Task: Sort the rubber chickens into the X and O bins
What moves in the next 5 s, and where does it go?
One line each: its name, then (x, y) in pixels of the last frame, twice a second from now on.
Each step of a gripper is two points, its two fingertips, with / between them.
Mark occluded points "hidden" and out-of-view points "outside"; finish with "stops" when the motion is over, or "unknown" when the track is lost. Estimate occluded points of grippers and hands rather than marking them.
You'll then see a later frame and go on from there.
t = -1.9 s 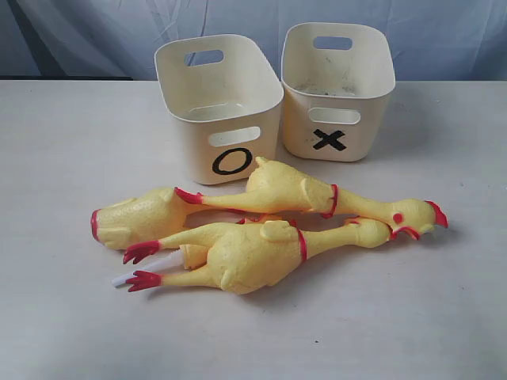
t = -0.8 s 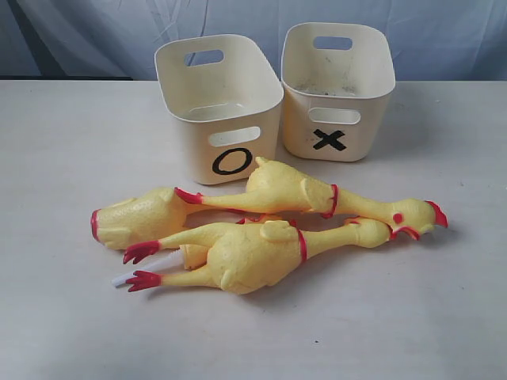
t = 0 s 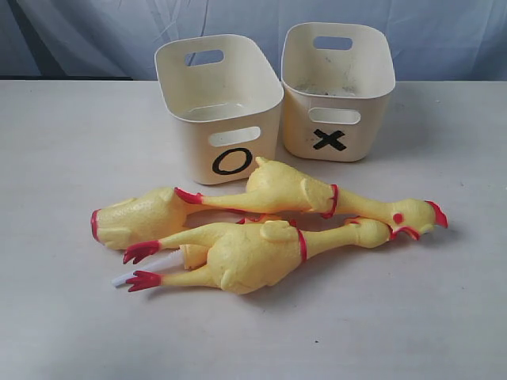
whole yellow rubber chicken: (312, 198) (312, 198) (312, 198) (312, 198) (313, 197) (276, 138) (239, 79) (250, 24) (234, 49) (220, 54) (207, 49)
robot's right gripper: outside (360, 49)/(360, 49) (328, 153)/(328, 153) (353, 224)/(376, 204) (353, 259)/(369, 237) (331, 226)/(338, 220) (245, 138)/(254, 137) outside (226, 40)/(235, 43) (207, 61)/(227, 67) (187, 61)/(214, 59)

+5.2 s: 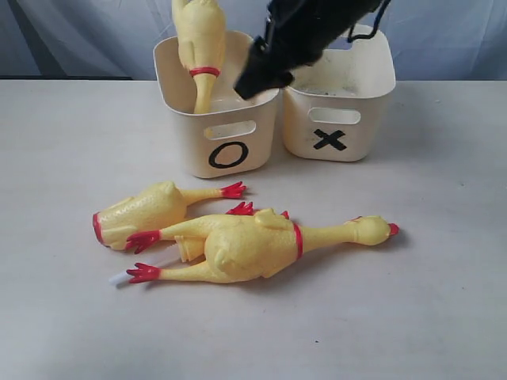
whole yellow rubber chicken: (257, 245) (257, 249) (258, 255) (241, 240) (216, 212) (190, 107) (222, 41) (227, 29) (233, 46) stops
rubber chicken head with white tube: (212, 241) (212, 241) (213, 241) (212, 235) (211, 225) stops
headless rubber chicken body: (157, 214) (157, 214) (157, 214) (157, 206) (157, 192) stops
robot's right gripper: (238, 112)/(257, 92) (326, 243)/(335, 213) (327, 273)/(333, 241) (320, 293)/(322, 272) (286, 292)/(288, 283) (180, 159)/(184, 154) outside (207, 29)/(217, 27) (199, 79)/(224, 75) (145, 91)/(161, 78) (194, 242)/(194, 214)

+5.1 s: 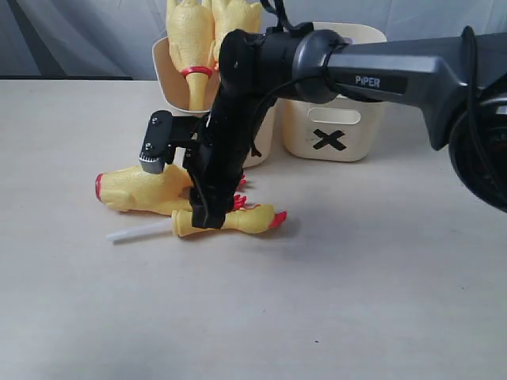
rubber chicken head with white tube: (211, 223) (220, 152) (229, 81) (273, 31) (325, 35) (328, 73) (337, 93) stops
robot's right gripper: (194, 246)/(195, 218) (206, 269)/(209, 244) (191, 251)/(193, 239) outside (304, 42)/(315, 41) (297, 80)/(324, 78) (267, 57)/(293, 45) (130, 122)/(145, 86) (114, 175)/(131, 140) (127, 203)/(143, 169) (156, 223)/(158, 186)

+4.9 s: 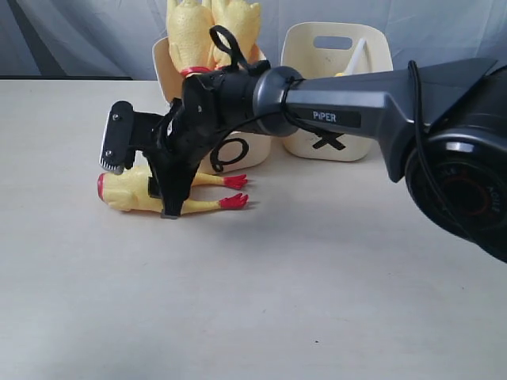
headless rubber chicken body: (158, 190) (155, 208) (134, 142) (262, 21) (328, 12) (332, 13) (360, 16) (420, 21) (404, 25) (386, 31) (353, 28)
robot's right gripper: (154, 221)/(158, 184) (154, 239)/(152, 206) (111, 142)/(121, 108) outside outside outside outside outside outside (396, 22)/(417, 23) (361, 14)/(382, 14)

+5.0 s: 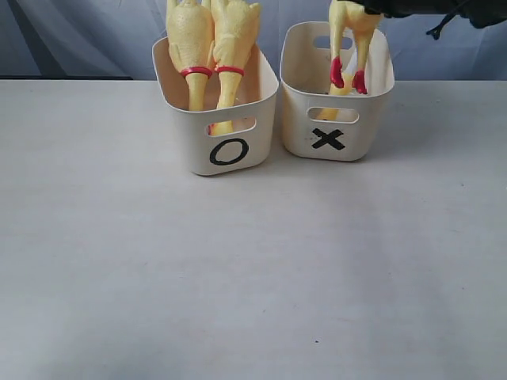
rubber chicken head with white tube: (337, 93) (336, 103) stops
headless rubber chicken body: (353, 28) (329, 60) (319, 84) (313, 104) stops
cream bin marked X: (336, 92) (336, 102) stops
robot's right gripper: (361, 14)/(382, 14) (322, 75)/(339, 71) (316, 65)/(343, 59) outside outside outside outside outside outside outside outside

